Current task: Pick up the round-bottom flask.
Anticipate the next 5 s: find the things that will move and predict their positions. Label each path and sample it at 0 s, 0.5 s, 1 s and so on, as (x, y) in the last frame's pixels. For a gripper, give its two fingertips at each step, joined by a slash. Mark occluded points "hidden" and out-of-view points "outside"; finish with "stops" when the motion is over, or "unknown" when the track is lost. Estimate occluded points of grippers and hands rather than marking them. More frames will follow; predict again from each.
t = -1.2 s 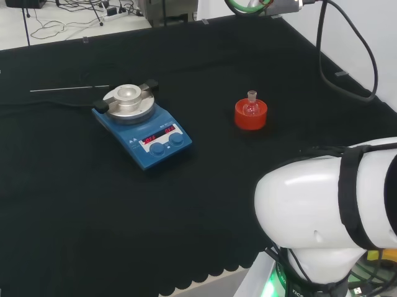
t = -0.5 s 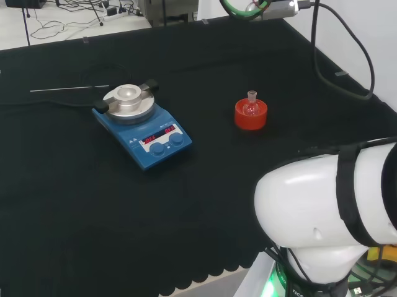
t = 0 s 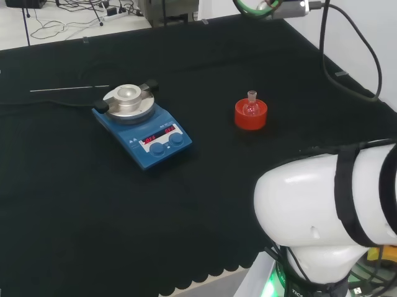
robot gripper: outside outside (233, 41)/(246, 22) (239, 64)/(254, 43) (246, 82)/(261, 61) (247, 93)/(263, 72) (245, 99)/(260, 77) (244, 105)/(257, 80) (244, 107)/(256, 82) stops

